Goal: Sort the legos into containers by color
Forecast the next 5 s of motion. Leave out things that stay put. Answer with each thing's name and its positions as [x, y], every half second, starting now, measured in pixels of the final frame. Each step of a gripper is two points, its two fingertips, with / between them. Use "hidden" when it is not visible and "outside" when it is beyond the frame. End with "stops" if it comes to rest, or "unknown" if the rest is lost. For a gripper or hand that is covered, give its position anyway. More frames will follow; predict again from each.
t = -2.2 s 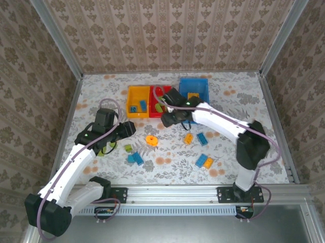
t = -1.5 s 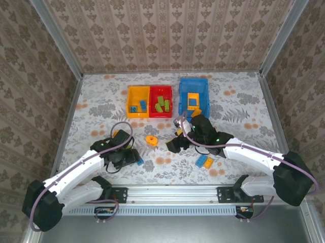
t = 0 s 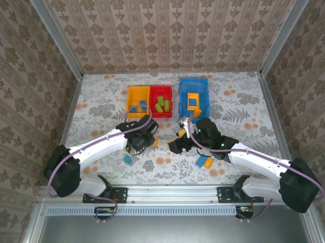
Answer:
round orange lego piece: [151, 140] [151, 140] [151, 140] [151, 140] [151, 140] [162, 133] [176, 125] [189, 116] [190, 114] [188, 114] [186, 114]
robot's left gripper: [145, 145]/[149, 142] [136, 102]/[140, 100] [137, 103]/[141, 102] [135, 104]/[142, 102] [122, 117]/[131, 114] [116, 133]/[125, 128] [120, 132]/[128, 128] [159, 115]/[168, 116] [170, 115]/[179, 117] [160, 115]/[170, 117] [123, 130]/[132, 127]
robot's right gripper: [167, 143]/[176, 135] [159, 119]/[170, 114] [158, 115]/[170, 111] [159, 118]/[171, 113] [147, 141]/[157, 131] [148, 146]/[156, 136] [152, 144]/[156, 139] [184, 109]/[190, 108] [187, 110]/[194, 111] [185, 108]/[195, 110] [165, 126]/[175, 119]

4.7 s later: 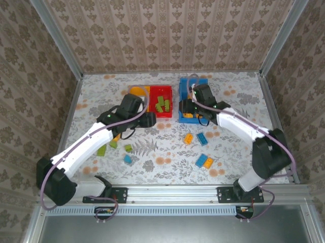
small green lego brick: [113, 144] [113, 144] [113, 145] [113, 146] hidden hidden hidden hidden hidden [159, 99] [159, 99]
robot's left gripper: [144, 119]/[154, 119] [110, 141]/[120, 135] [108, 150]/[116, 143] [111, 147]/[115, 142] [112, 147]/[115, 144] [136, 110]/[140, 108] [159, 100]/[162, 99] [156, 100]/[159, 100] [156, 100]/[164, 100] [144, 97]/[154, 96] [138, 123]/[148, 123]
robot's right gripper: [182, 106]/[192, 105] [155, 139]/[163, 129] [147, 144]/[154, 133] [143, 146]/[149, 135] [142, 146]/[148, 135] [163, 105]/[176, 99] [173, 101]/[186, 98] [175, 103]/[189, 100] [181, 106]/[194, 104] [186, 110]/[200, 107] [184, 129]/[196, 129]

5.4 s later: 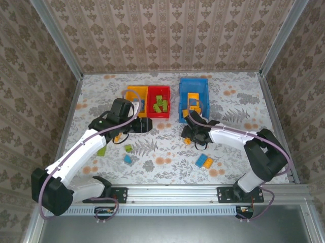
orange lego brick: [188, 139] hidden hidden [186, 103] [185, 105] [185, 105] [185, 105] [185, 105] [185, 105] hidden hidden
small blue lego brick: [128, 159] [128, 159] [128, 159] [128, 159] [128, 159] [128, 159] hidden [131, 160] hidden hidden [141, 100]
robot's left gripper: [142, 124]/[151, 124] [142, 124]/[151, 124] [152, 117]/[161, 118] [156, 114]/[165, 115] [155, 114]/[164, 115] [130, 142]/[141, 141] [120, 161]/[135, 160] [125, 160]/[132, 159] [129, 150]/[134, 150] [128, 106]/[133, 105] [133, 97]/[139, 96]
robot's right gripper: [186, 134]/[197, 139] [187, 135]/[190, 137] [196, 104]/[199, 106] [184, 98]/[188, 100] [184, 98]/[191, 102] [164, 118]/[175, 113] [155, 147]/[163, 137] [153, 147]/[161, 137] [155, 143]/[163, 135] [162, 108]/[172, 104] [162, 107]/[173, 104]

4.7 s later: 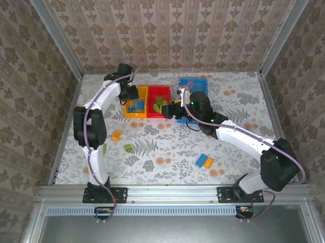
orange stepped lego brick: [116, 135] [116, 135] hidden hidden hidden hidden hidden hidden hidden hidden [192, 114]
robot's left gripper: [130, 99]/[135, 97] [132, 97]/[142, 95] [114, 111]/[126, 106] [91, 144]/[103, 136] [88, 148]/[101, 142] [88, 148]/[101, 142] [88, 148]/[101, 142] [88, 148]/[101, 141] [102, 147]/[113, 141] [141, 131]/[152, 130] [172, 119]/[185, 121]
robot's right gripper: [161, 107]/[172, 103] [162, 109]/[174, 106] [141, 141]/[150, 131] [113, 138]/[124, 132] [107, 134]/[122, 131] [112, 135]/[124, 132] [119, 135]/[124, 133] [128, 134]/[133, 131] [155, 128]/[160, 126] [189, 105]/[194, 105] [188, 109]/[198, 110]

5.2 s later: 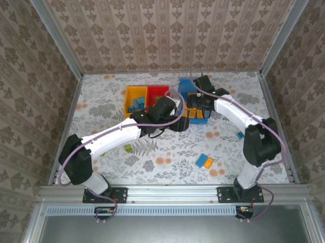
dark blue lego brick: [243, 134] [240, 133] [237, 133] [227, 135] [190, 142] [173, 145] hidden hidden hidden [137, 108] [137, 108]
robot's left gripper: [174, 120]/[186, 123] [194, 122]/[205, 127] [196, 125]/[207, 130] [188, 125]/[199, 130] [159, 127]/[171, 131] [156, 139]/[168, 145] [165, 142]/[177, 151] [163, 135]/[167, 137] [132, 101]/[136, 101] [131, 104]/[142, 103] [142, 107]/[154, 107]
robot's right gripper: [191, 104]/[202, 105] [238, 118]/[250, 126] [243, 127]/[251, 135] [231, 130]/[234, 134] [192, 136]/[195, 139] [175, 136]/[185, 143] [205, 131]/[215, 140] [195, 130]/[204, 136] [153, 126]/[163, 122] [155, 124]/[166, 119] [199, 144]/[211, 147]

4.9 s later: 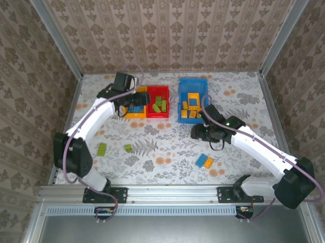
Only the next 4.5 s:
long green lego brick: [102, 149] [102, 149] [102, 149] [102, 149] [102, 149] [102, 149] [102, 149] [104, 150] [107, 151] [126, 125]
robot's left gripper: [135, 101]/[147, 100] [151, 134]/[161, 137] [153, 135]/[163, 139] [155, 132]/[165, 136] [159, 109]/[171, 112] [145, 116]/[157, 117] [104, 140]/[118, 133] [95, 151]/[108, 145] [103, 148]/[108, 146] [115, 122]/[120, 120]
robot's right gripper: [193, 134]/[205, 136] [204, 165]/[214, 168] [206, 162]/[215, 167] [212, 161]/[215, 163] [192, 115]/[196, 116] [188, 109]/[197, 111] [166, 114]/[177, 112] [151, 133]/[160, 129] [150, 133]/[159, 130] [153, 127]/[162, 124]

